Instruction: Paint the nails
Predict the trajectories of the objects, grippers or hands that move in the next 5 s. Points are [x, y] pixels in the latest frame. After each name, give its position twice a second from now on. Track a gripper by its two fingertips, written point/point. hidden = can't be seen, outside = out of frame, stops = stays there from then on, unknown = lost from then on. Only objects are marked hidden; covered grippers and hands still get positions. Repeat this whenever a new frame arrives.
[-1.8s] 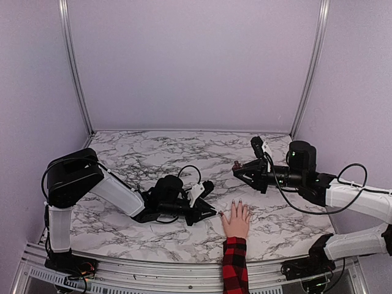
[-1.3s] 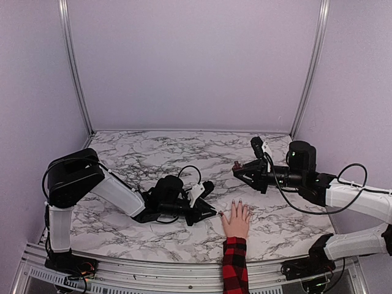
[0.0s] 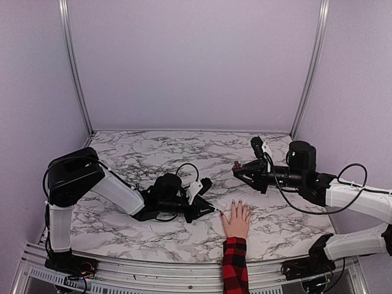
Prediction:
red nail polish bottle: [238, 167] [235, 168] [232, 170] [228, 176] [219, 190] [215, 197] [215, 198] [214, 198] [214, 199] stops
white brush cap: [214, 208] [203, 191] [192, 175] [186, 167] [190, 178] [197, 188] [200, 190] [201, 190] [202, 191] [204, 192] [205, 193]
robot's left gripper: [211, 206]/[212, 209] [207, 197]/[209, 199] [193, 170]/[195, 171] [172, 160]/[174, 162] [181, 172]/[182, 175] [195, 187]/[197, 192] [197, 187]/[198, 191] [198, 188]/[200, 193] [199, 189]/[201, 194] [202, 192]/[203, 196] [203, 193]/[205, 197]
robot's right gripper: [235, 173]/[237, 170] [235, 173]/[237, 169] [237, 166]/[239, 162] [222, 185]/[223, 179] [211, 202]/[212, 195] [211, 203]/[212, 197] [210, 205]/[211, 199] [210, 206]/[211, 199] [210, 207]/[211, 200] stops

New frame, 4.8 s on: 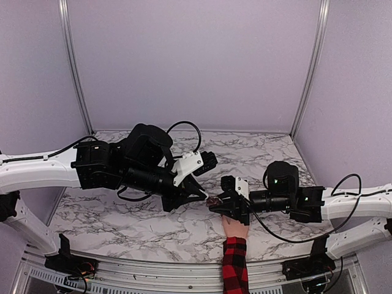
red nail polish bottle: [214, 202] [215, 201] [215, 200] [216, 200] [216, 201] [215, 208] [212, 206] [216, 185] [218, 172] stops
white brush cap: [205, 194] [205, 193] [206, 193] [208, 194] [210, 197] [208, 203] [206, 201] [210, 177] [213, 163] stops
robot's left gripper: [203, 193]/[204, 197] [204, 192]/[205, 196] [204, 192]/[206, 197] [206, 193]/[207, 198] [208, 196]/[209, 200] [207, 203]/[208, 207] [204, 196]/[205, 213] [179, 170]/[187, 186] [192, 148]/[202, 153] [206, 152]/[214, 155] [211, 154]/[216, 156]
robot's right gripper: [210, 209]/[211, 202] [211, 209]/[211, 202] [211, 206]/[211, 199] [211, 207]/[211, 200] [211, 209]/[211, 202] [210, 216]/[210, 209] [208, 214]/[207, 207] [210, 193]/[212, 187] [213, 176]/[217, 171] stops

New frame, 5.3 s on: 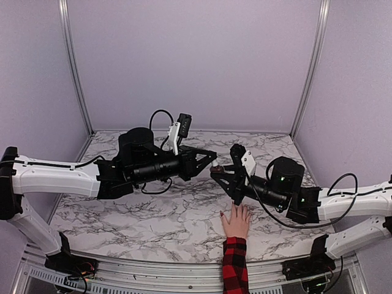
red nail polish bottle: [217, 170] [218, 171] [220, 174] [221, 183] [220, 174] [221, 162] [221, 160] [221, 160] [222, 160] [223, 163] [222, 166]
white brush cap: [214, 161] [215, 162] [218, 166] [219, 175] [218, 166] [218, 152] [217, 150] [217, 151] [218, 150] [219, 153] [219, 157]
robot's left gripper: [212, 154]/[215, 156] [214, 155]/[216, 157] [218, 159]/[220, 162] [221, 172]/[221, 176] [209, 169]/[212, 178] [199, 150]/[207, 155] [211, 146]/[219, 149] [214, 149]/[219, 151] [218, 150]/[220, 151] [220, 154]/[222, 156] [222, 163]/[222, 166]
robot's right gripper: [212, 174]/[215, 170] [211, 175]/[215, 170] [214, 180]/[216, 174] [217, 194]/[216, 187] [216, 177]/[217, 170] [217, 164]/[220, 160] [215, 165]/[219, 160] [215, 165]/[218, 160] [216, 164]/[219, 159] [217, 170]/[218, 164] [217, 179]/[217, 173]

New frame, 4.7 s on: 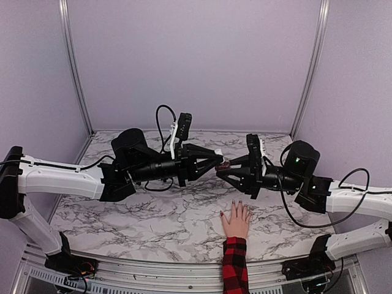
red nail polish bottle: [222, 165] [222, 167] [222, 165] [220, 167] [215, 170] [213, 171] [212, 170] [212, 169] [213, 174] [215, 182] [214, 170]
white brush cap: [219, 156] [219, 157] [218, 155] [214, 159] [209, 162] [207, 162] [207, 161] [208, 161] [211, 165] [212, 173] [211, 161]
robot's left gripper: [221, 157]/[222, 160] [221, 164]/[222, 169] [207, 165]/[212, 176] [193, 153]/[201, 160] [191, 173]/[198, 176] [198, 155]/[204, 157] [204, 156]/[208, 157] [206, 154]/[209, 155] [211, 158]/[212, 160] [214, 170]/[214, 174] [203, 161]/[205, 172]
robot's right gripper: [217, 173]/[218, 167] [217, 180]/[217, 173] [216, 167]/[217, 160] [212, 180]/[214, 174] [209, 177]/[212, 171] [208, 176]/[211, 171] [208, 176]/[211, 170] [207, 173]/[210, 168] [208, 179]/[209, 173] [212, 192]/[210, 185] [210, 179]/[209, 172]

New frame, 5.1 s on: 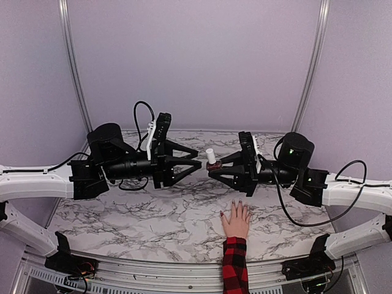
red nail polish bottle: [214, 165] [213, 160] [212, 154] [211, 153] [213, 151] [216, 155] [218, 167] [217, 168] [214, 148] [212, 144] [212, 145]
white brush cap: [211, 156] [209, 150] [207, 145] [207, 143] [209, 141] [212, 145] [216, 157] [215, 157] [212, 138] [209, 135] [208, 135]
robot's left gripper: [196, 153]/[200, 164] [192, 142]/[200, 147] [200, 138]/[208, 140] [205, 143]/[209, 143] [208, 140]/[210, 141] [213, 143]/[214, 146] [219, 160]/[218, 164] [216, 161]/[213, 171] [192, 145]/[197, 152] [197, 134]/[205, 137] [204, 133]/[211, 135]
robot's right gripper: [209, 173]/[209, 166] [208, 158]/[211, 153] [207, 160]/[211, 155] [206, 159]/[210, 154] [207, 155]/[211, 150] [210, 160]/[211, 154] [215, 178]/[212, 171] [214, 182]/[211, 175] [211, 147]/[213, 142] [206, 151]/[211, 147] [206, 152]/[211, 148]

